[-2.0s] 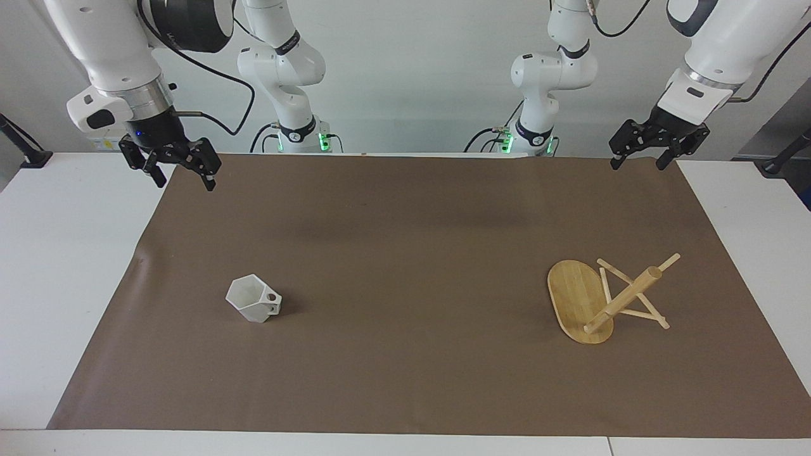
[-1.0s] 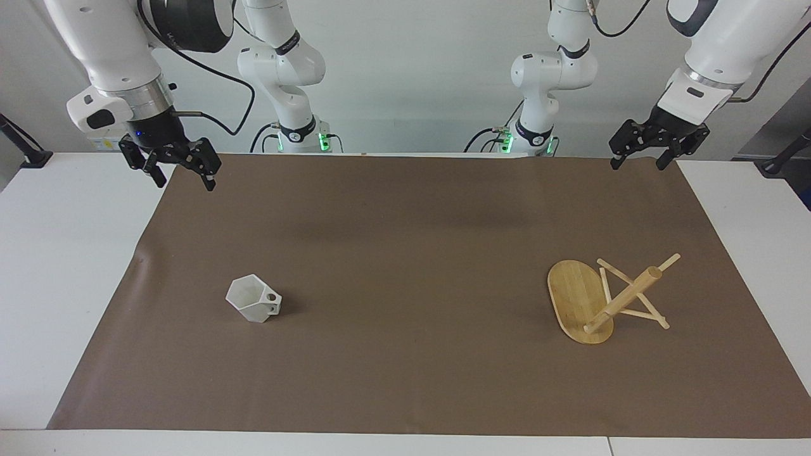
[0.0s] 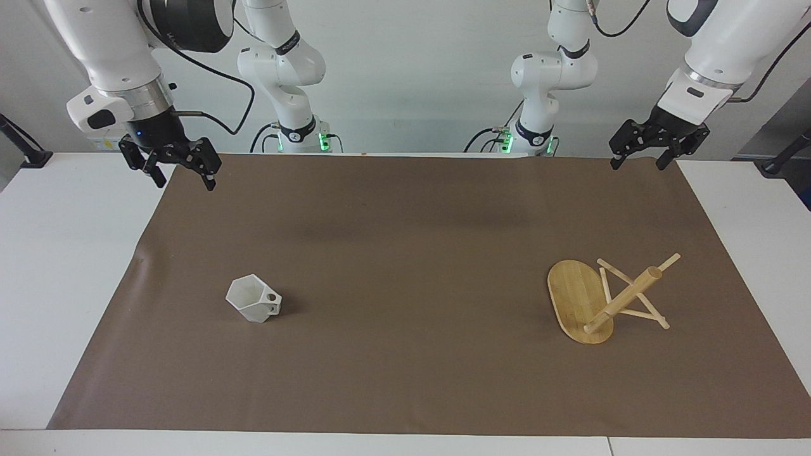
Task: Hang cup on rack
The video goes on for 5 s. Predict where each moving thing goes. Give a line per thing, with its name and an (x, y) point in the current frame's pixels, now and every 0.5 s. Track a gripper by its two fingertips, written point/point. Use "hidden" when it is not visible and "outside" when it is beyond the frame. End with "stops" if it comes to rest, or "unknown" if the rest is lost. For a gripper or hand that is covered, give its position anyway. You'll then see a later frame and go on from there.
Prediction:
robot's right gripper: (164, 185)/(210, 187) (164, 188)/(210, 191) (162, 217)/(206, 220) (187, 265)/(227, 269) (197, 280)/(236, 283) (207, 294)/(245, 296) (208, 295)/(245, 297) (222, 297)/(246, 298) (230, 298)/(239, 298) stops

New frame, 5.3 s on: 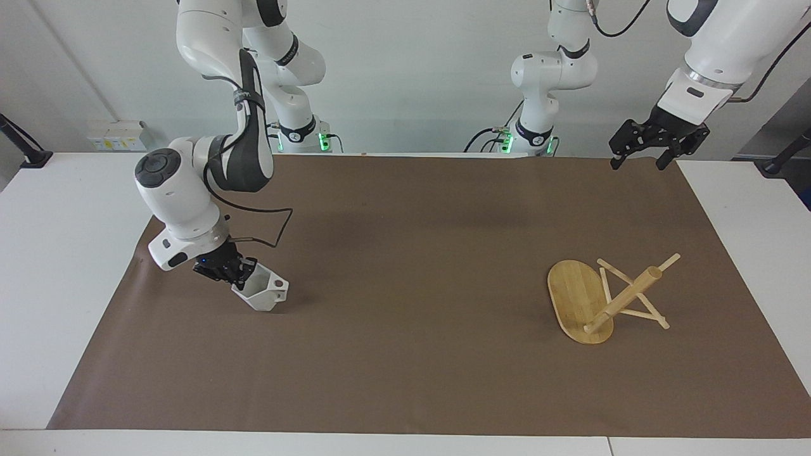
white hexagonal cup: (260, 286) (253, 254) (254, 224) (281, 197) (320, 178) (382, 157) (438, 143) (473, 143) (490, 145) stops
robot's left gripper: (616, 165)/(659, 165) (616, 165)/(658, 165) (612, 159)/(654, 158) (596, 155)/(624, 142) (574, 153)/(582, 130) (559, 159)/(551, 129) (557, 167)/(542, 134) (515, 175)/(501, 142) (503, 174)/(491, 141) stops
robot's right gripper: (239, 287)/(241, 287) (231, 256)/(233, 256) (231, 214)/(233, 214) (250, 194)/(252, 194) (311, 179)/(313, 178) (376, 157)/(378, 156) (417, 149)/(419, 148) (450, 149)/(451, 148) (470, 153)/(472, 152) stops

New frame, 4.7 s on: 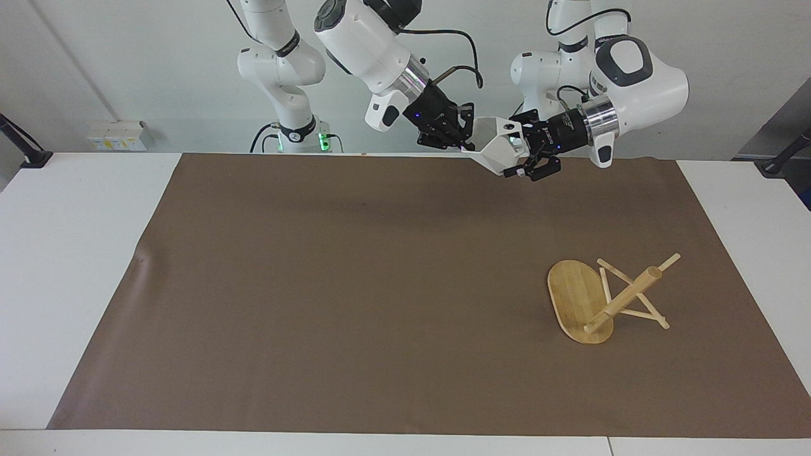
white hexagonal cup: (495, 146) (494, 143) (498, 143) (503, 147) (512, 160) (542, 211) (551, 236) (566, 257) (568, 266) (572, 269) (587, 276)
robot's left gripper: (505, 170)/(495, 145) (501, 167)/(493, 142) (508, 167)/(500, 142) (519, 174)/(510, 149) (533, 190)/(521, 165) (567, 219)/(545, 198) (574, 245)/(548, 228) (597, 260)/(567, 245) (590, 266)/(560, 251) (596, 270)/(566, 255) (608, 272)/(577, 259)
robot's right gripper: (471, 151)/(473, 150) (467, 154)/(476, 150) (454, 159)/(483, 144) (446, 161)/(483, 141) (430, 172)/(469, 154) (355, 208)/(396, 198) (269, 225)/(311, 216) (215, 221)/(255, 215) (185, 220)/(227, 216) (166, 214)/(210, 210) (156, 213)/(201, 210)

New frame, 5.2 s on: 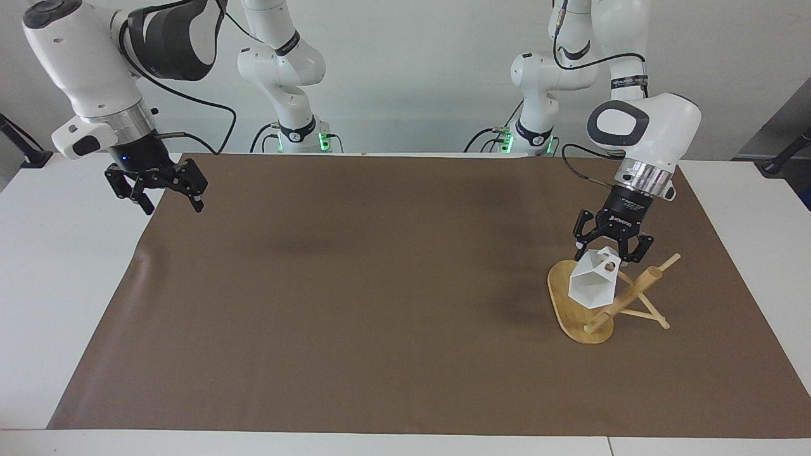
white hexagonal cup: (593, 279) (603, 288) stops
robot's left gripper: (610, 274)/(580, 261) (616, 275)/(587, 265) (619, 276)/(589, 266) (628, 274)/(589, 262) (633, 253)/(592, 235) (642, 229)/(604, 205) (666, 211)/(643, 186) (673, 197)/(675, 175) (669, 178)/(698, 165) (634, 164)/(676, 158) (636, 163)/(676, 158)
robot's right gripper: (152, 212)/(198, 209) (159, 197)/(206, 194) (159, 186)/(206, 183) (160, 185)/(205, 185) (160, 184)/(205, 185) (164, 181)/(208, 182) stops

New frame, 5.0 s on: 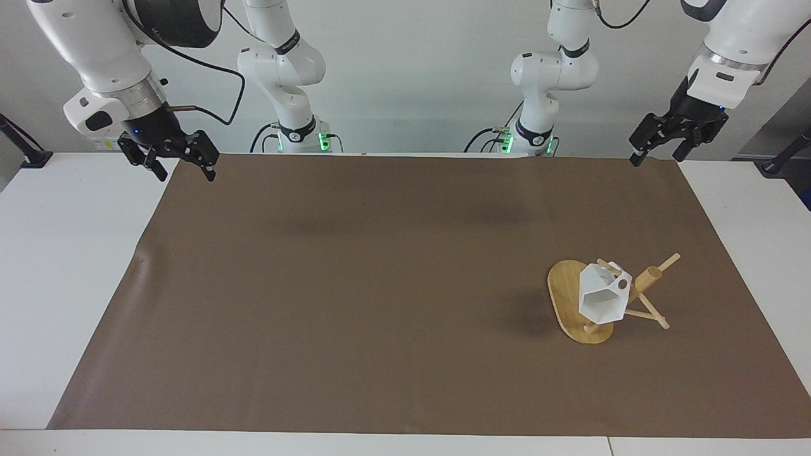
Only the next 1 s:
robot's left gripper: (636, 162)/(676, 158) (621, 165)/(662, 161) (619, 164)/(661, 160)

